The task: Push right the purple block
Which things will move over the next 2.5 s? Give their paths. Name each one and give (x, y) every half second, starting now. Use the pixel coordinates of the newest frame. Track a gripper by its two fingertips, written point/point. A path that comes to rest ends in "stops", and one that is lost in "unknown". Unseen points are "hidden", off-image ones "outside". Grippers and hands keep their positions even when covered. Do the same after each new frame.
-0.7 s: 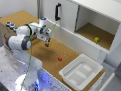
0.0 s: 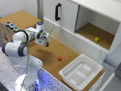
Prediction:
gripper: (46, 43)/(40, 41) (44, 42)/(38, 40) (42, 41)/(36, 39) (43, 41)/(40, 40) (43, 41)/(43, 41) (46, 42)/(46, 42)

